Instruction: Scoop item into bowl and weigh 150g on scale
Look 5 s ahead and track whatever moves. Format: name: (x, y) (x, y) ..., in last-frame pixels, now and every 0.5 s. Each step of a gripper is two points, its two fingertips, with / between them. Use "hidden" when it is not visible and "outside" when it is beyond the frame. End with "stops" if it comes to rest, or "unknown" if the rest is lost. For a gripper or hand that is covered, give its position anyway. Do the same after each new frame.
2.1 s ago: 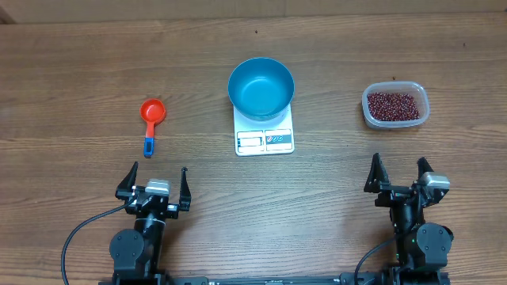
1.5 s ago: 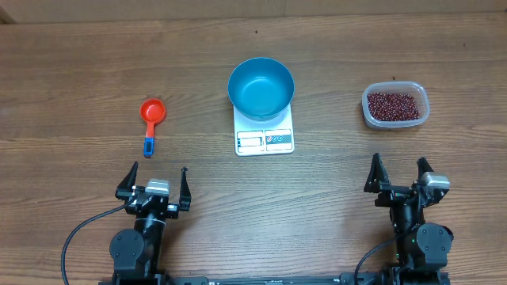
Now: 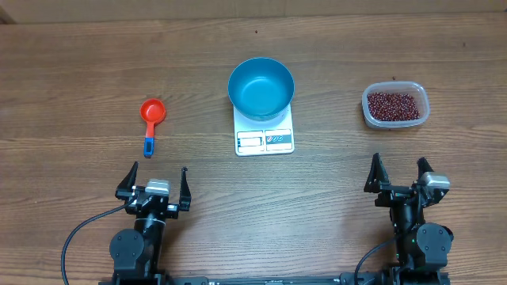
robot's left gripper: (139, 164)/(183, 170) (139, 164)/(183, 170) (139, 164)/(183, 170) (138, 164)/(182, 169) (137, 164)/(181, 169) (130, 167)/(175, 168) (107, 164)/(157, 160) (101, 108)/(155, 107) (140, 43)/(184, 46) (147, 9)/(188, 7) (97, 51)/(139, 38)

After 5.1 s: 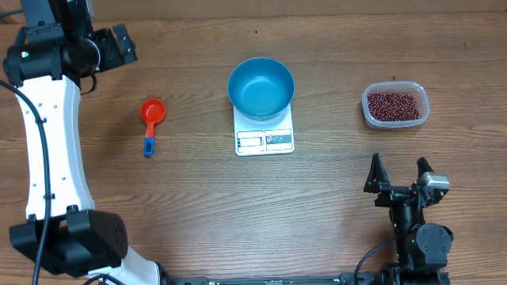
red measuring scoop with blue handle tip: (152, 123) (152, 123) (152, 123) (152, 122) (152, 122) (153, 120) (158, 120) (161, 86) (197, 38) (260, 39) (282, 32)
robot's left gripper: (92, 62)/(133, 49) (120, 91)/(141, 89) (130, 104)/(149, 103) (132, 102)/(150, 101) (140, 107)/(156, 106) (141, 103)/(155, 103) (149, 110)/(150, 110) (146, 83)/(146, 83) (180, 38)/(181, 38) (248, 42)/(248, 42) (262, 23)/(262, 23)
robot's right gripper: (376, 156)/(419, 159) (376, 156)/(419, 159) (376, 156)/(419, 159) (376, 156)/(419, 159) (376, 156)/(419, 159) (376, 156)/(419, 159) (376, 156)/(419, 159) (376, 156)/(419, 159) (376, 156)/(419, 159) (376, 156)/(419, 159) (362, 158)/(403, 150)

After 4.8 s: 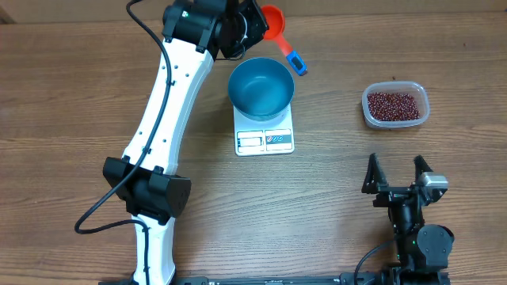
red measuring scoop with blue handle tip: (280, 36) (288, 28) (306, 36) (308, 48) (321, 57) (330, 63) (333, 62) (362, 58) (374, 59) stops
robot's left gripper: (259, 30)/(260, 30) (269, 29)/(269, 29) (286, 37)/(286, 37) (285, 50)/(285, 50) (305, 61)/(305, 60) (307, 62)/(307, 62) (292, 73)/(319, 47) (278, 45)/(290, 42) (303, 105)/(303, 105) (295, 136)/(296, 136) (281, 137)/(281, 137)
robot's right gripper: (372, 156)/(414, 156) (358, 154)/(396, 142) (340, 94)/(369, 82) (330, 75)/(346, 68) (333, 73)/(341, 70) (337, 71)/(338, 71) (337, 71)/(338, 71) (375, 65)/(375, 65) (382, 67)/(382, 67) stops

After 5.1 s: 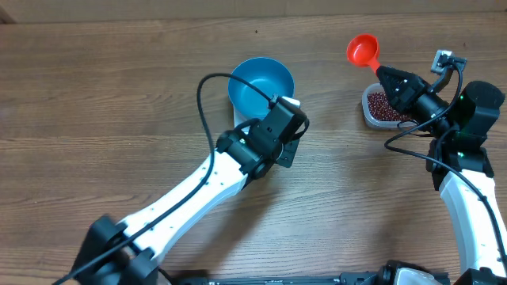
robot's left gripper: (278, 140)/(279, 140) (280, 142)/(280, 142) (264, 134)/(264, 134) (270, 137)/(270, 137) (271, 136)/(271, 136) (271, 136)/(271, 136) (270, 138)/(270, 138) (272, 139)/(272, 139) (271, 123)/(272, 123) (229, 121)/(237, 125) (212, 111)/(249, 130)

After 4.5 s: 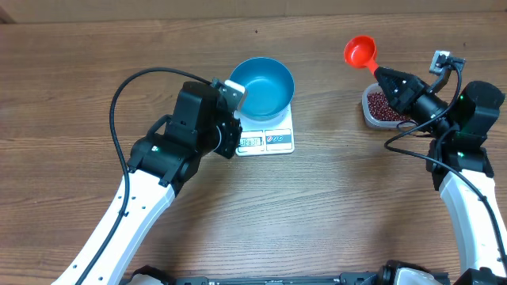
robot's left gripper: (229, 121)/(237, 125) (212, 111)/(249, 130) (197, 107)/(231, 135) (199, 109)/(230, 138) (199, 111)/(224, 146) (200, 113)/(221, 147) (193, 109)/(214, 144) (192, 107)/(213, 142) (187, 105)/(210, 139) (171, 106)/(197, 138) (177, 92)/(202, 126)

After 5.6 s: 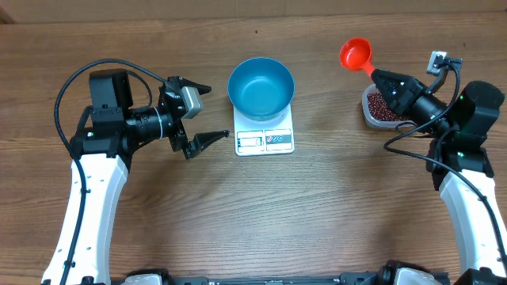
robot's left gripper: (210, 90)/(226, 131) (195, 88)/(216, 125) (182, 88)/(207, 122) (182, 88)/(206, 122) (182, 88)/(206, 122) (182, 88)/(206, 122) (198, 113)/(217, 147) (206, 114)/(224, 149) (204, 111)/(227, 140) (186, 110)/(214, 136) (201, 124)/(219, 159)

